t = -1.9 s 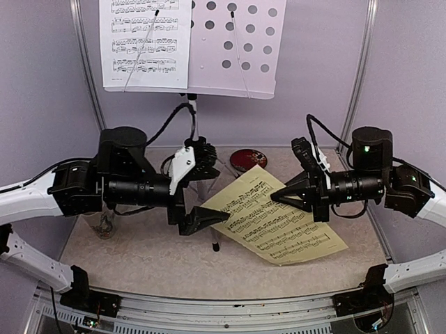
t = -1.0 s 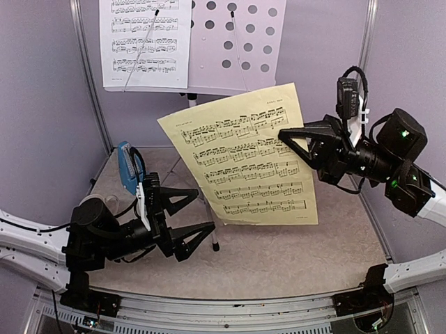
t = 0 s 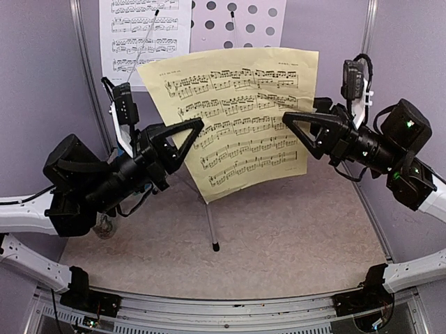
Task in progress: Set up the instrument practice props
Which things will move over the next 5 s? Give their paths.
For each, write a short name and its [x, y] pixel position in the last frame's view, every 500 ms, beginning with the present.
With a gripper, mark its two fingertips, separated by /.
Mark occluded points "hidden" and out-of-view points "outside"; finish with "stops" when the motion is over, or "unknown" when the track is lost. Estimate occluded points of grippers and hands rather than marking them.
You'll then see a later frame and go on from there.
yellow sheet music page: [233, 118] [171, 68] [172, 48] [180, 41] [185, 39] [189, 33] [186, 35] [198, 22] [228, 33] [233, 33] [235, 33]
robot's left gripper: [200, 120]/[200, 120] [130, 39]/[130, 39] [140, 23]/[140, 23] [147, 20]/[147, 20] [154, 19]/[154, 19] [157, 14]/[157, 14] [151, 16]/[151, 16] [163, 3]/[163, 3] [211, 19]/[211, 19] [215, 19]/[215, 19] [219, 21]/[219, 21]
robot's right gripper: [285, 114]/[285, 102] [257, 43]/[276, 39] [241, 52]/[259, 48] [231, 39]/[246, 36] [236, 42]/[236, 42] [241, 42]/[241, 42] [242, 42]/[243, 42] [240, 42]/[241, 42] [238, 43]/[239, 43] stops

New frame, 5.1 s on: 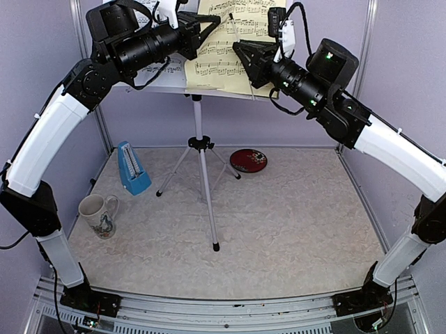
yellow sheet music page: [235, 33] [236, 35] [234, 35] [234, 35] [234, 35] [234, 35] [234, 35] [235, 35] [237, 34] [244, 33] [245, 34]
robot's left gripper: [219, 20]/[219, 20] [208, 25]/[225, 32] [179, 23]/[196, 27] [184, 34]/[201, 38] [181, 34]/[199, 38] [179, 35]/[197, 38] [180, 37]/[198, 41] [186, 50]/[199, 53] [200, 54]/[201, 54] [206, 48]/[206, 48] [207, 50]/[207, 50]
robot's right gripper: [234, 45]/[240, 44] [237, 50]/[251, 45] [271, 50]/[284, 47] [280, 52]/[289, 51] [273, 59]/[280, 58] [282, 60]/[289, 59] [275, 65]/[281, 65] [274, 67]/[275, 67] [277, 66]/[277, 66] [283, 68]/[283, 68] [284, 69]/[284, 69]

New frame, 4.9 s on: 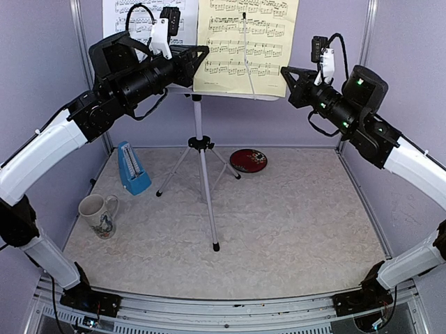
robot's left gripper: [207, 50]/[207, 50] [188, 48]/[205, 50] [155, 83]/[176, 86] [158, 168]/[176, 171] [176, 203]/[188, 205] [171, 199]/[181, 199] [164, 183]/[174, 182] [164, 191]/[172, 190] [165, 189]/[174, 188] [166, 188]/[174, 186] [168, 184]/[177, 182]
robot's right gripper: [284, 69]/[284, 69] [280, 68]/[292, 68] [293, 76]/[311, 75] [272, 160]/[286, 157] [242, 196]/[252, 194] [222, 215]/[233, 211] [229, 189]/[240, 187] [233, 187]/[245, 184] [218, 215]/[231, 210] [211, 232]/[223, 228] [208, 222]/[210, 221]

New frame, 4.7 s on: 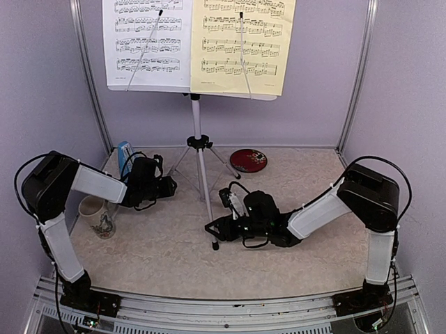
white tripod music stand: [197, 97] [204, 91] [206, 88] stops
white sheet music page: [148, 33] [158, 30] [162, 29] stops
blue metronome: [132, 170] [132, 170] [132, 170] [132, 170] [132, 170] [132, 170] [133, 171] [138, 176] [155, 183] [185, 212] [223, 233]
robot's left gripper: [167, 186]/[175, 185] [170, 180]/[178, 178] [169, 172]/[179, 171] [140, 138]/[162, 132] [105, 145]/[127, 134] [116, 148]/[139, 144] [121, 147]/[137, 147] [125, 151]/[135, 151] [141, 150]/[150, 151] [173, 176]/[182, 181] [224, 199]/[234, 206]
robot's right gripper: [207, 227]/[215, 224] [212, 216]/[215, 215] [213, 207]/[216, 206] [211, 206]/[223, 202] [216, 194]/[233, 188] [229, 197]/[247, 191] [230, 197]/[249, 191] [232, 196]/[250, 189] [232, 195]/[251, 188] [237, 189]/[256, 183] [257, 191]/[275, 186]

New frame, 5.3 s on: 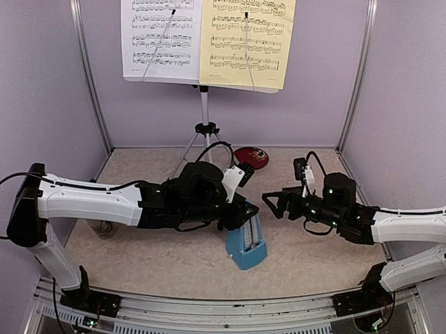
robot's left gripper: [246, 202]/[257, 210] [234, 179]/[260, 195] [189, 192]/[212, 203] [199, 211]/[220, 229] [211, 237]/[226, 262] [227, 244]/[239, 269] [230, 246]/[241, 266] [231, 247]/[239, 262] [218, 243]/[231, 267] [211, 244]/[222, 261] [228, 249]/[230, 252]
robot's right gripper: [264, 195]/[283, 190] [269, 195]/[288, 191] [251, 203]/[272, 195] [244, 218]/[264, 210] [249, 215]/[262, 208] [248, 217]/[260, 211] [247, 219]/[259, 212] [246, 220]/[258, 212] [243, 217]/[259, 209] [270, 189]/[282, 184] [277, 228]/[283, 226]

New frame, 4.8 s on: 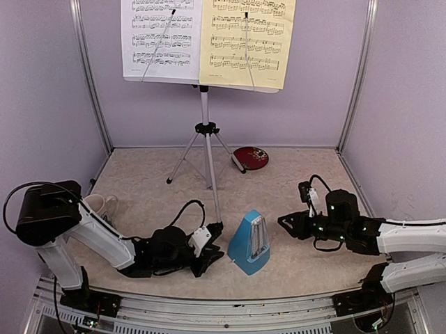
blue metronome: [249, 244] [251, 239] [245, 239] [236, 240] [237, 240] [237, 240] [236, 239] [235, 237] [232, 234] [225, 218] [224, 213]
robot's left gripper: [219, 250]/[223, 255] [234, 242]/[235, 244] [226, 229]/[231, 234] [203, 224]/[214, 234] [207, 231]/[224, 252] [225, 221]/[251, 236] [229, 218]/[252, 229] [230, 218]/[249, 230] [238, 213]/[255, 234] [232, 192]/[252, 214] [230, 188]/[251, 209]
robot's right gripper: [279, 220]/[286, 218] [270, 245]/[275, 243] [257, 256]/[261, 253] [248, 258]/[254, 254] [256, 250]/[265, 245] [260, 251]/[268, 245] [261, 250]/[269, 244] [260, 249]/[268, 243] [257, 244]/[264, 236] [249, 241]/[254, 232] [237, 228]/[241, 222]

